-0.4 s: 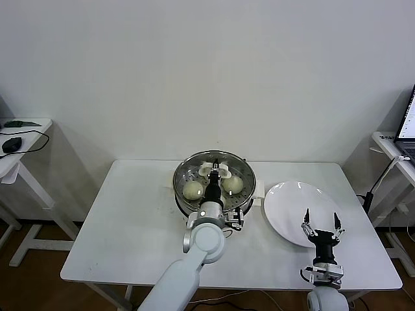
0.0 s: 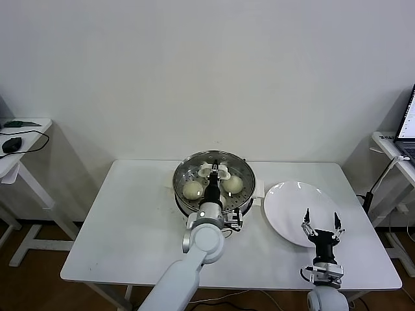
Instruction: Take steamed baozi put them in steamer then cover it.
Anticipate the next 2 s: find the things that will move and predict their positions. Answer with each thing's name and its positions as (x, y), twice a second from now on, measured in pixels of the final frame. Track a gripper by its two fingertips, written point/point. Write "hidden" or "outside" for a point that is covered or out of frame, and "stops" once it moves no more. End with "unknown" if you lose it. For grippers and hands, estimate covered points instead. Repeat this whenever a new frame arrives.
robot's left gripper: (217, 159)/(216, 161) (216, 157)/(216, 164) (211, 155)/(212, 172) (188, 161)/(196, 181) (144, 170)/(166, 185)

